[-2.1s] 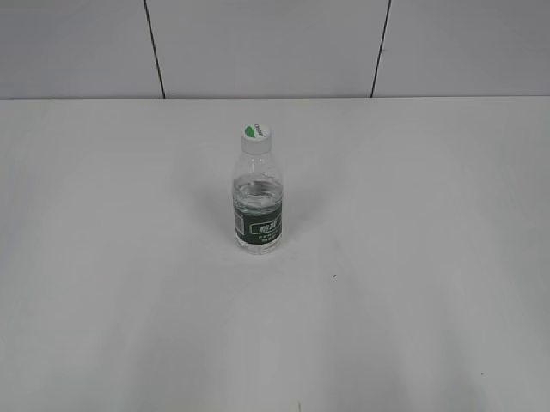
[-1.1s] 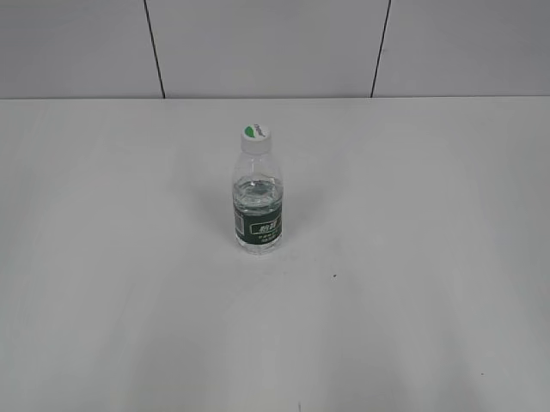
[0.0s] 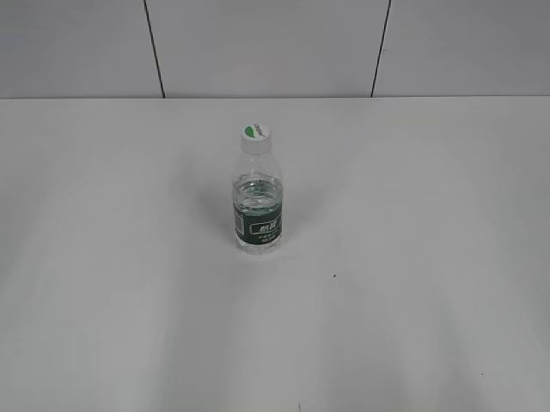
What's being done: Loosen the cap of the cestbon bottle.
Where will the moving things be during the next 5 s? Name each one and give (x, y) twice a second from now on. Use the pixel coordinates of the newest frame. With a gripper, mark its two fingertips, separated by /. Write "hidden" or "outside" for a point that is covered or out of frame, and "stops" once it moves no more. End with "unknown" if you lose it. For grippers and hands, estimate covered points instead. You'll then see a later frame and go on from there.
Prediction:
robot's left gripper: outside outside (21, 56)/(42, 60) (106, 136)/(117, 147) (143, 172)/(146, 186) (157, 181)/(164, 212) (217, 197)/(219, 227) (259, 202)/(260, 232) (279, 201)/(281, 231) (285, 208)/(286, 229) (286, 209)/(286, 230)

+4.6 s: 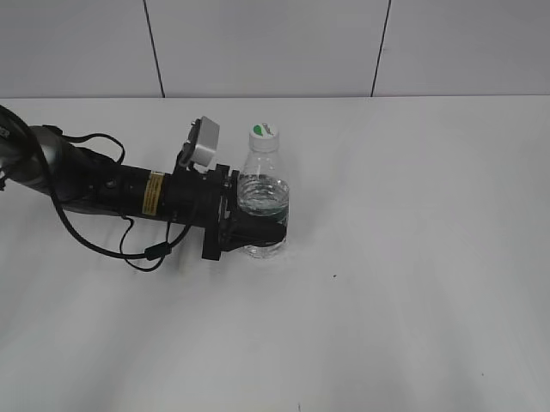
clear water bottle with green label: (264, 200) (264, 200) (264, 201) (264, 202) (267, 203) (275, 207) (280, 210) stops
white and green bottle cap: (264, 136) (264, 136) (264, 137) (264, 137) (267, 139) (277, 144) (283, 147) stops
robot's left gripper: (285, 208)/(286, 230) (286, 209)/(286, 230) (286, 209)/(287, 231) (286, 210)/(287, 231) (286, 210)/(287, 232) (300, 218)/(300, 241) stops
robot's right gripper: outside outside outside outside outside (542, 90)/outside (376, 104)/(428, 114) (299, 107)/(346, 114) (266, 124)/(312, 128) (264, 144)/(304, 144) (259, 148)/(294, 148)

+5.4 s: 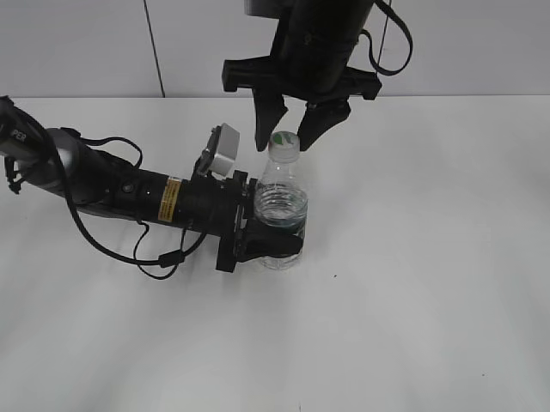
robot's right gripper: (261, 147)/(296, 146) (263, 147)/(294, 146) (266, 148)/(292, 146) (266, 150)/(291, 145) (270, 154)/(284, 140) (276, 155)/(283, 137) (282, 156)/(279, 136) (286, 157)/(275, 137) (285, 157)/(275, 137) (288, 159)/(276, 135) (287, 162)/(277, 131)

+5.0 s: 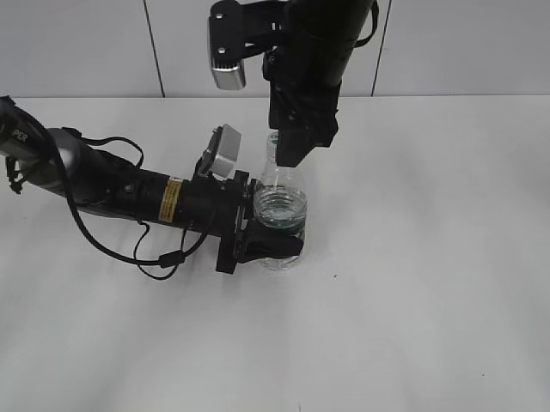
robot's right gripper: (287, 162)/(277, 131) (275, 162)/(279, 133) (266, 148)/(280, 123) (256, 105)/(290, 94) (268, 110)/(309, 108) (259, 124)/(300, 124) (260, 143)/(300, 142) (256, 149)/(296, 148) (263, 149)/(291, 148) (269, 153)/(290, 143) (276, 157)/(284, 139)

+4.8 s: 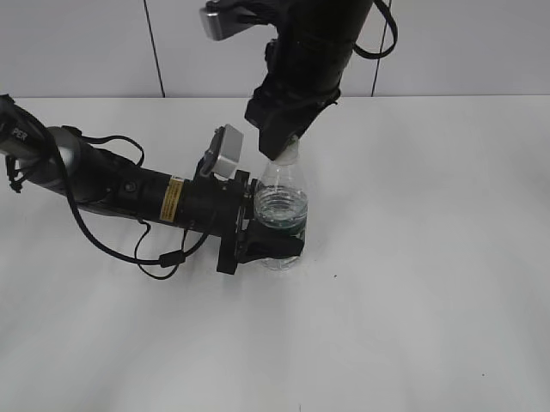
robot's right gripper: (273, 155)/(287, 140) (280, 157)/(284, 138) (291, 157)/(285, 137) (293, 157)/(283, 137) (294, 158)/(283, 136) (290, 159)/(280, 128) (267, 156)/(270, 124) (258, 129)/(286, 108) (262, 100)/(309, 103) (260, 119)/(306, 123) (256, 140)/(301, 143)

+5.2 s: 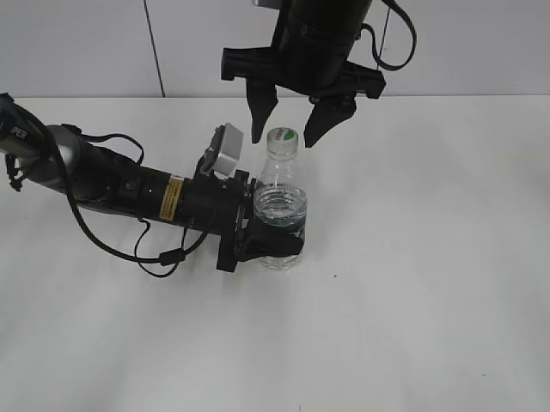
white and green bottle cap: (282, 141) (282, 141) (282, 141) (282, 140) (283, 140) (283, 139) (291, 114) (333, 90) (426, 130) (456, 201) (452, 215)
robot's right gripper: (257, 140)/(301, 142) (264, 140)/(296, 142) (267, 142)/(293, 140) (272, 146)/(286, 132) (281, 146)/(285, 127) (285, 145)/(284, 125) (290, 124)/(289, 103) (318, 99)/(329, 82) (423, 134)/(442, 130) (443, 215)/(464, 214) (439, 215)/(459, 214)

